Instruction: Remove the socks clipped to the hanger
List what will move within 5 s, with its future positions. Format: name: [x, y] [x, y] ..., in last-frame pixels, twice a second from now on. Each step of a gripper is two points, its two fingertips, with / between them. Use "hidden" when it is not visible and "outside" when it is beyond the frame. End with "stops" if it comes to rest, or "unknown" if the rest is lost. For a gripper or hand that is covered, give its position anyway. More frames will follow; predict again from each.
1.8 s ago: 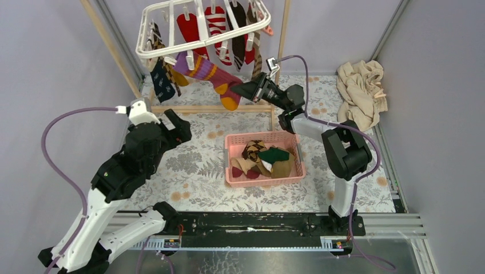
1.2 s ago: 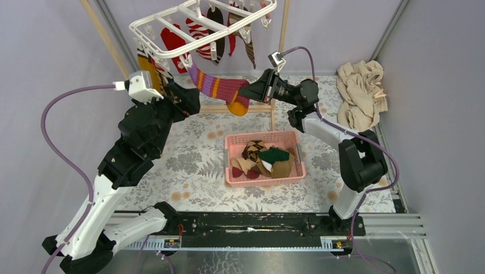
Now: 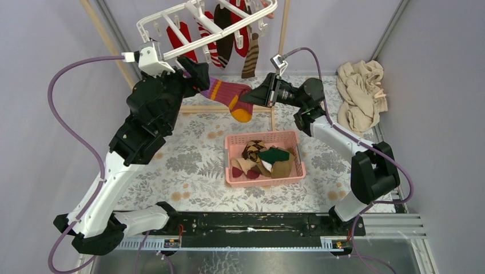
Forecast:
purple striped sock: [227, 95] [226, 95] [225, 95] [224, 95] [223, 94] [224, 97] [251, 129] [268, 154] [265, 162] stops
navy sock with red cuff: hidden hidden hidden [173, 96] [175, 92] [171, 88] hidden hidden [163, 82] [160, 83] [165, 82]
robot's left gripper: [184, 69]/[206, 63] [183, 68]/[204, 62] [180, 68]/[201, 62] [174, 66]/[191, 60] [176, 64]/[187, 61] [179, 63]/[185, 60] [182, 63]/[188, 61] [185, 73]/[205, 68] [181, 95]/[203, 91] [164, 121]/[186, 113] [165, 126]/[187, 116]
robot's right gripper: [240, 98]/[240, 98] [240, 99]/[240, 99] [240, 101]/[240, 101] [240, 101]/[240, 101] [240, 101]/[240, 101] [242, 111]/[242, 111] [250, 125]/[250, 125] [262, 150]/[262, 150] [263, 165]/[271, 163] [260, 138]/[275, 134] [255, 137]/[268, 133]

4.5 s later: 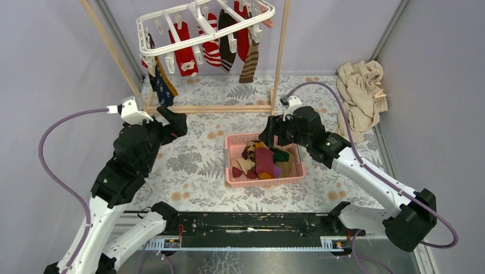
navy sock with red cuff: [160, 83] [165, 82] [158, 77] [154, 77] [162, 76] [159, 75] [159, 74] [159, 74] [158, 74] [154, 75] [152, 81]
white clip hanger: [205, 25] [205, 25] [202, 25] [199, 23] [196, 23] stops
mustard yellow sock: [164, 73] [164, 70] [167, 68] [166, 65] [170, 62] stops
brown argyle sock: [153, 61] [154, 59] [154, 58] [155, 53] [157, 53] [157, 53] [158, 52] [157, 51] [157, 52] [159, 57] [161, 59]
robot's left gripper: [164, 122]/[186, 114] [165, 125]/[187, 115] [165, 108]/[186, 98] [153, 98]/[172, 88] [156, 91]/[161, 89] [155, 92]/[155, 92] [140, 104]/[157, 92] [149, 93]/[167, 84] [156, 78]/[156, 78] [153, 77]/[153, 77] [154, 88]/[154, 88]
robot's right gripper: [260, 137]/[275, 133] [255, 137]/[268, 134] [259, 143]/[271, 139] [261, 147]/[273, 143] [263, 150]/[275, 145] [264, 152]/[276, 148] [265, 156]/[277, 151] [265, 159]/[278, 154] [265, 161]/[278, 156] stops

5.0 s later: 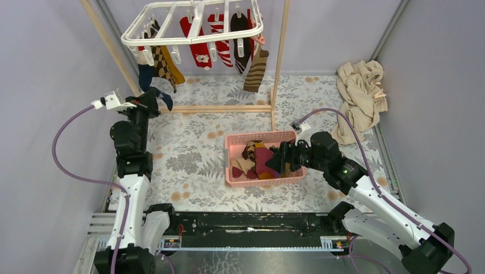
navy sock with red cuff: [152, 82] [175, 87] [195, 92] [190, 96] [186, 97] [192, 98] [198, 98] [209, 94] [223, 86] [232, 85] [237, 85]
white clip hanger: [194, 20] [203, 23] [204, 24] [201, 22] [200, 20] [200, 20] [199, 19] [203, 19] [208, 19] [204, 17] [201, 15]
mustard yellow sock: [170, 61] [164, 70] [156, 76] [150, 79] [152, 81] [158, 85] [164, 88] [175, 90] [186, 90] [173, 85] [166, 82]
brown argyle sock: [161, 59] [158, 67] [157, 71] [165, 81] [174, 90] [182, 95] [189, 100] [197, 95] [203, 84] [190, 81] [183, 79]
robot's left gripper: [154, 88]/[154, 88] [184, 90]/[184, 90] [213, 98]/[213, 98] [200, 102]/[200, 102] [188, 108]/[188, 108] [183, 108]/[183, 108] [190, 107]/[190, 107] [206, 107]/[206, 107] [228, 96]/[228, 96] [239, 82]/[239, 82] [246, 90]/[246, 90]
robot's right gripper: [266, 163]/[278, 158] [264, 152]/[276, 147] [257, 97]/[271, 89] [228, 62]/[241, 56] [212, 42]/[220, 40] [215, 30]/[221, 34] [239, 10]/[244, 15] [278, 1]/[281, 9] [278, 56]/[284, 57] [244, 127]/[253, 120] [245, 122]/[260, 111]

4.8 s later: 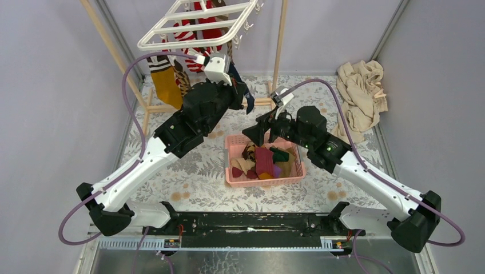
navy sock with red cuff: [238, 85] [236, 84] [236, 82] [255, 66] [274, 50] [268, 56] [260, 64] [262, 60] [269, 53] [262, 59] [245, 74]
white clip hanger: [201, 16] [201, 15] [201, 14] [206, 15] [211, 17] [209, 17] [208, 17] [209, 18] [211, 18] [213, 18] [214, 17]
mustard yellow sock: [165, 82] [166, 83] [168, 85] [187, 88] [206, 91] [204, 98] [197, 102] [198, 96] [200, 93] [196, 93] [193, 93]
brown argyle sock: [182, 79] [184, 79] [187, 80] [207, 83] [228, 86] [224, 87] [217, 88] [219, 85] [222, 85] [218, 84] [214, 83]
robot's left gripper: [245, 84]/[245, 84] [247, 92]/[247, 92] [237, 95]/[248, 96] [207, 94]/[232, 96] [195, 100]/[221, 100] [187, 101]/[214, 99] [172, 91]/[201, 85] [136, 77]/[164, 66] [131, 83]/[158, 71] [136, 76]/[161, 65] [140, 69]/[164, 59]
robot's right gripper: [243, 130]/[256, 119] [238, 117]/[254, 105] [246, 101]/[246, 101] [269, 74]/[269, 74] [280, 54]/[280, 54] [273, 59]/[273, 59] [264, 69]/[264, 69] [261, 66]/[261, 66] [270, 56]/[270, 56] [275, 54]/[273, 62] [259, 65]/[269, 61]

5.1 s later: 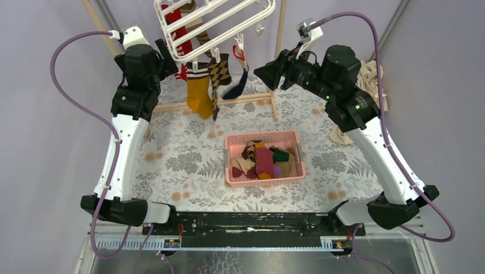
navy sock with red cuff: [239, 76] [240, 74] [241, 73] [240, 73] [239, 75] [252, 73] [260, 71] [274, 67] [274, 62] [272, 58] [271, 56]
white clip hanger: [214, 17] [214, 18] [214, 18] [213, 18] [212, 18] [218, 14] [224, 10] stops
mustard yellow sock: [198, 91] [200, 91] [202, 91] [196, 98] [201, 93] [221, 88] [234, 87] [246, 85] [240, 83] [233, 80] [235, 78]
brown argyle sock: [218, 82] [218, 82] [217, 83] [219, 96] [214, 91] [231, 85] [245, 81] [256, 76] [256, 71] [255, 67] [256, 67]
robot's left gripper: [141, 68]/[166, 58] [144, 65]/[169, 55] [146, 67]/[170, 58] [145, 68]/[170, 59] [137, 71]/[163, 62] [137, 76]/[163, 66] [137, 77]/[163, 67] [140, 81]/[165, 72] stops
robot's right gripper: [255, 70]/[266, 64] [218, 96]/[229, 86] [189, 89]/[202, 80] [183, 68]/[194, 64] [192, 63]/[196, 62] [220, 54]/[222, 54] [234, 48]/[237, 48] [247, 41]/[250, 41] [256, 27]/[260, 26] [261, 45]/[269, 43] [301, 44]/[311, 48]

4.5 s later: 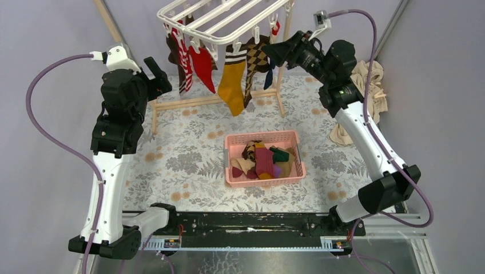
navy sock with red cuff: [272, 58] [271, 56] [270, 55] [273, 55] [277, 56] [280, 61] [279, 67] [281, 81] [271, 93] [267, 95] [267, 95]
white clip hanger: [226, 8] [226, 9] [226, 9] [227, 10] [229, 11] [231, 13] [241, 16] [256, 23] [260, 30] stops
wooden stand: [208, 51] [208, 51] [208, 51] [208, 52] [209, 52] [210, 53] [214, 55] [224, 61] [231, 64] stops
mustard yellow sock: [233, 80] [235, 78] [238, 76] [243, 77] [249, 78] [254, 84] [247, 91] [241, 98] [227, 102] [222, 102] [222, 102]
brown argyle sock: [255, 67] [256, 67] [256, 67] [259, 68] [263, 69] [268, 72] [264, 80] [261, 90] [249, 99] [245, 100] [245, 99]
robot's left gripper: [139, 82]/[163, 72] [141, 83]/[166, 74] [139, 86]/[164, 77] [143, 94]/[167, 85] [142, 97]/[165, 88] [142, 98]/[166, 89] [142, 99]/[166, 91] [143, 102]/[166, 93] [145, 103]/[168, 95] [157, 111]/[178, 104] [177, 119]/[196, 114]
robot's right gripper: [263, 46]/[271, 45] [301, 45]/[311, 49] [286, 77]/[296, 82] [274, 71]/[284, 74] [276, 75]/[281, 76] [280, 77]/[283, 78] [286, 83]/[289, 83] [298, 90]/[301, 90] [303, 96]/[308, 97] [304, 89]/[317, 92] [297, 99]/[310, 100]

